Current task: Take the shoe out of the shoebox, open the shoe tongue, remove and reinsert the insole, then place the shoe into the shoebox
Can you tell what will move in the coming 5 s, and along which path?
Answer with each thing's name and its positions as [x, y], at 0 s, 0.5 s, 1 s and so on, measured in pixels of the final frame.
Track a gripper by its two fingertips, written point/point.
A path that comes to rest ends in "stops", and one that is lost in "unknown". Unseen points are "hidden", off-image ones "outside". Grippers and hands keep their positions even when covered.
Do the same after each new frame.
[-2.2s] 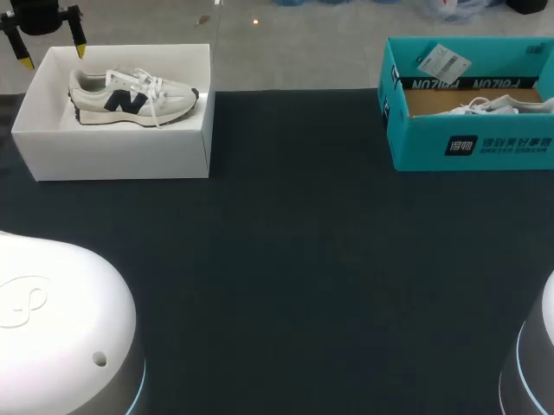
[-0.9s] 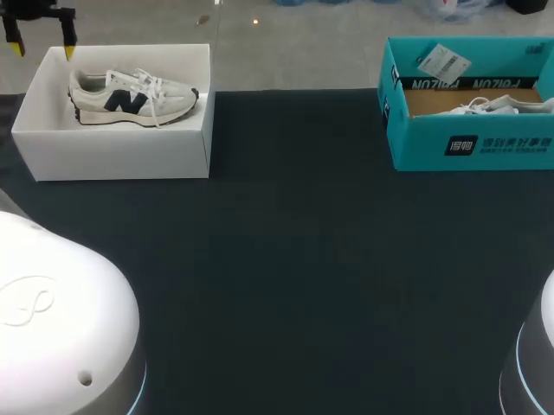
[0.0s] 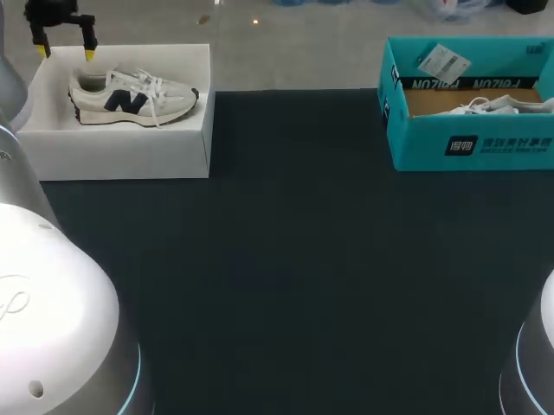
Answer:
robot's left gripper: [88, 61]/[50, 57] [92, 60]/[54, 58] [91, 68]/[69, 68] [80, 71]/[66, 70] [78, 76]/[64, 75] [81, 80]/[67, 79] [82, 86]/[68, 85] [84, 90]/[68, 89] [85, 94]/[69, 93] [85, 97]/[71, 96] [86, 99]/[71, 98]

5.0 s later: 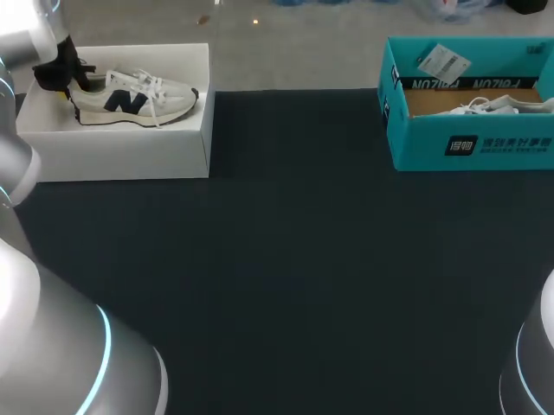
white sneaker with black N logo: [131, 100] [132, 102] [130, 91] [124, 70] [115, 49] [108, 29] [105, 20] [103, 12] [106, 7] [117, 7] [129, 6]
robot's left gripper: [86, 99]/[71, 98] [83, 99]/[73, 98] [81, 87]/[71, 87] [74, 67]/[65, 67] [60, 46]/[50, 45] [48, 26]/[37, 25] [40, 6]/[29, 5] [39, 1]/[28, 0] [39, 1]/[28, 0] [40, 1]/outside outside

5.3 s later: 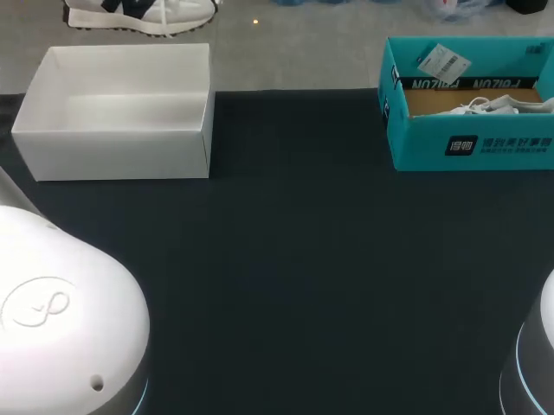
white sneaker with black N logo: [136, 6] [148, 18] [166, 35] [190, 56] [197, 62] [204, 70] [211, 81] [230, 94] [253, 116] [274, 145] [284, 157]
robot's left gripper: outside [84, 13]/[72, 12] [100, 35]/[88, 34] [122, 53]/[110, 52] [128, 62]/[116, 61] [127, 63]/[115, 63] [134, 82]/[122, 81] [158, 95]/[146, 95] [177, 129]/[165, 130] [203, 156]/[190, 158] [209, 166]/[196, 167]

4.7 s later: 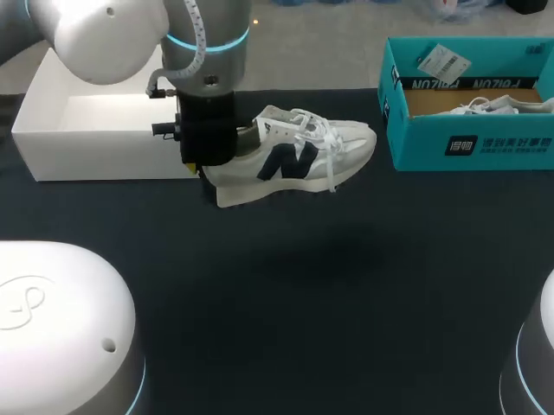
white sneaker with black N logo: [283, 156] [285, 158] [287, 171] [287, 199] [287, 231] [288, 257] [290, 260] stops
robot's left gripper: [208, 167]/[196, 169] [210, 166]/[197, 167] [211, 176]/[199, 176] [210, 202]/[198, 202] [213, 230]/[202, 230] [217, 259]/[207, 258] [242, 256]/[212, 258] [232, 230]/[188, 251] [203, 228]/[171, 264] [188, 228]/[173, 273] [177, 230]/[181, 271]

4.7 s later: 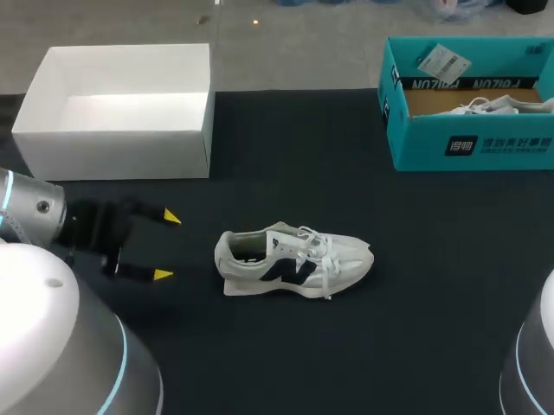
robot's left gripper: [177, 227]/[170, 272] [189, 233]/[194, 274] [210, 237]/[213, 277] [213, 241]/[216, 280] [229, 246]/[229, 284] [239, 246]/[238, 283] [242, 250]/[241, 282] stops
robot's right gripper: outside outside outside outside outside outside outside [552, 145]/outside [508, 167]/outside [456, 204]/[507, 200] [411, 229]/[464, 223]

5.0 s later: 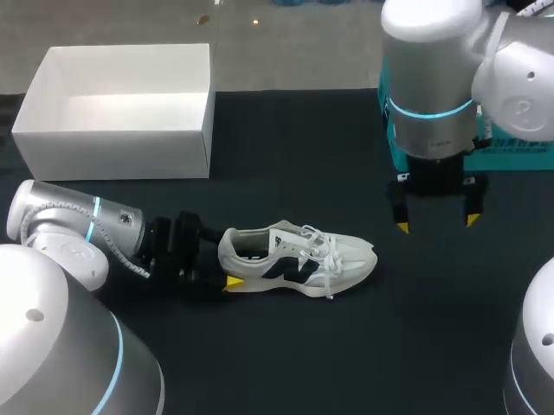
robot's right gripper: [411, 229]/[464, 223] [400, 227]/[453, 221] [341, 231]/[394, 226] [290, 243]/[342, 238] [255, 252]/[305, 242] [257, 246]/[305, 235] [262, 242]/[307, 232] [277, 251]/[299, 245] [293, 240]/[297, 239] [321, 224]/[323, 224] [352, 228]/[353, 227]

